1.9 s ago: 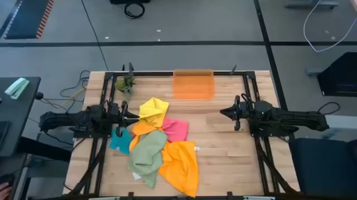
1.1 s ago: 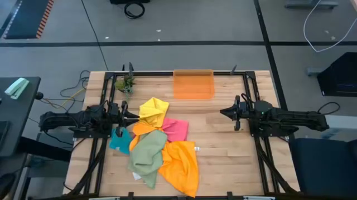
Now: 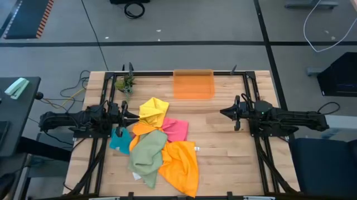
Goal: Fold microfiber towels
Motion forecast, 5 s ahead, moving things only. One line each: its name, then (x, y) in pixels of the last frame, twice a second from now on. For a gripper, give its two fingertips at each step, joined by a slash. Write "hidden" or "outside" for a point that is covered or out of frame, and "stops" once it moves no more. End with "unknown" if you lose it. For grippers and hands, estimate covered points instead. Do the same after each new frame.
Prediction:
orange microfiber towel: (144, 136) (144, 136) (144, 136) (144, 136) (144, 136) (144, 136) (144, 136) (147, 135) (160, 132) (188, 89) (206, 88)
sage green microfiber towel: (147, 157) (147, 157) (147, 157) (147, 157) (147, 157) (147, 157) (147, 157) (148, 157) (150, 158) (158, 163) (158, 163)
robot's left gripper: (141, 118)/(140, 121) (141, 118)/(140, 121) (139, 112)/(139, 115) (143, 122)/(143, 123) (140, 123)/(142, 129) (142, 121)/(143, 127) (139, 120)/(140, 125) (140, 127)/(140, 128) (168, 110)/(168, 110) (188, 65)/(188, 65) (208, 71)/(208, 71)
robot's right gripper: (219, 112)/(220, 111) (219, 112)/(220, 111) (221, 109)/(221, 107) (215, 115)/(215, 113) (210, 121)/(209, 117) (197, 127)/(197, 122) (196, 129)/(196, 124) (197, 129)/(196, 124) (209, 125)/(208, 120) (222, 121)/(221, 116) (238, 110)/(239, 105)

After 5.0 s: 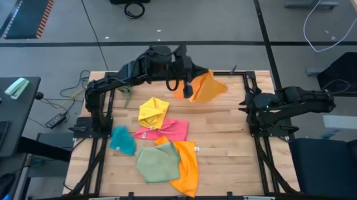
orange microfiber towel: (206, 88) (193, 122) (188, 128) (188, 128) (188, 128) (189, 127) (201, 112) (212, 101) (205, 128) (208, 132) (209, 136)
sage green microfiber towel: (158, 163) (158, 163) (158, 163) (158, 163) (158, 163) (158, 163) (158, 163) (158, 163) (158, 163) (158, 163) (150, 162)
robot's left gripper: (208, 71)/(208, 71) (189, 103)/(189, 103) (179, 111)/(179, 111) (177, 113)/(177, 113) (177, 116)/(177, 116) (178, 115)/(178, 115) (186, 98)/(186, 98) (190, 93)/(190, 94) (194, 143)/(194, 143) (187, 155)/(186, 159) (172, 152)/(170, 158)
robot's right gripper: (238, 110)/(239, 105) (226, 120)/(226, 116) (211, 134)/(212, 129) (206, 141)/(209, 135) (205, 146)/(207, 141) (211, 141)/(211, 141) (227, 114)/(227, 114) (240, 96)/(240, 96) (242, 144)/(242, 144) (246, 156)/(246, 156) (251, 160)/(251, 160)

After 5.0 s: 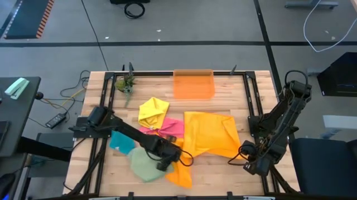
orange microfiber towel: (209, 136) (208, 138) (208, 140) (208, 143) (212, 148) (213, 148) (215, 151) (216, 155) (218, 156) (220, 143) (221, 139)
orange microfiber towel with white tag: (175, 162) (170, 158) (166, 153) (162, 149) stops
sage green microfiber towel: (150, 162) (146, 160) (142, 158) (138, 157) stops
robot's left gripper: (172, 152)/(170, 158) (156, 144)/(156, 148) (180, 138)/(180, 143) (194, 131)/(194, 131) (208, 116)/(208, 117) (193, 141)/(193, 142) (194, 129)/(194, 129) (195, 137)/(195, 137) (187, 148)/(187, 148) (187, 144)/(187, 144) (197, 129)/(197, 130)
robot's right gripper: (251, 160)/(251, 160) (241, 167)/(242, 165) (237, 163)/(239, 158) (225, 138)/(225, 138) (223, 165)/(223, 165) (232, 141)/(232, 140) (232, 151)/(232, 151) (227, 157)/(227, 157) (214, 128)/(214, 128) (226, 114)/(226, 114) (223, 135)/(223, 134)

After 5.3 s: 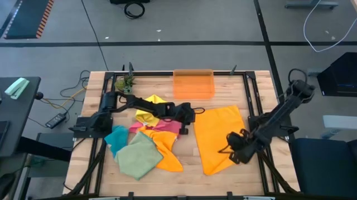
orange microfiber towel: (221, 139) (218, 138) (214, 137) stops
robot's left gripper: (194, 121)/(194, 121) (192, 109)/(192, 109) (188, 133)/(188, 133) (188, 153)/(186, 159) (189, 161)/(185, 168) (189, 162)/(186, 168) (188, 163)/(187, 165) (189, 161)/(188, 161) stops
robot's right gripper: (231, 149)/(231, 149) (214, 158)/(214, 157) (219, 161)/(219, 160) (232, 155)/(235, 151) (233, 155)/(238, 150) (231, 153)/(236, 149) (229, 153)/(233, 149) (232, 155)/(233, 154) (230, 158)/(233, 154) (231, 157)/(233, 153) (233, 156)/(233, 156)

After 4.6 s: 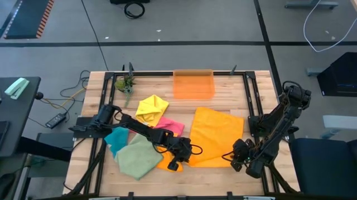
orange microfiber towel: (215, 139) (216, 139) (215, 148) (214, 151) (214, 148) (215, 147) (215, 146) (215, 146) (215, 146) (212, 147) (209, 148)
robot's left gripper: (188, 161)/(188, 162) (189, 161)/(189, 161) (186, 164)/(186, 165) (196, 143)/(196, 143) (199, 125)/(199, 126) (199, 123)/(199, 123) (199, 121)/(199, 123) (198, 123)/(198, 129) (199, 131)/(199, 132) (191, 140)/(191, 140) (192, 146)/(192, 147)
robot's right gripper: (231, 157)/(233, 153) (234, 156)/(234, 156) (237, 182)/(237, 182) (237, 153)/(237, 153) (240, 143)/(240, 143) (241, 140)/(241, 140) (242, 138)/(243, 138) (242, 137)/(246, 134) (230, 156)/(230, 155) (230, 138)/(230, 138) (223, 134)/(223, 134)

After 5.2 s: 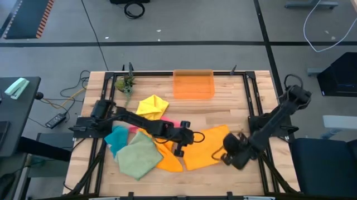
orange microfiber towel: (209, 148) (208, 144) (209, 144) (209, 144) (210, 146) (211, 146) (212, 147) (214, 148) (216, 150) stops
robot's left gripper: (192, 141)/(192, 141) (189, 147)/(189, 148) (196, 155)/(196, 155) (188, 148)/(187, 149) (190, 158)/(190, 159) (190, 157)/(190, 157) (191, 154)/(190, 155) (191, 153)/(191, 154) (192, 155)/(191, 156) (193, 168)/(192, 170) (201, 169)/(196, 174)
robot's right gripper: (224, 149)/(224, 149) (227, 139)/(227, 139) (222, 130)/(222, 130) (208, 162)/(208, 162) (221, 168)/(222, 168) (215, 169)/(215, 169) (217, 169)/(217, 169) (221, 171)/(221, 171) (230, 171)/(230, 171) (234, 178)/(234, 176) (235, 181)/(233, 175)

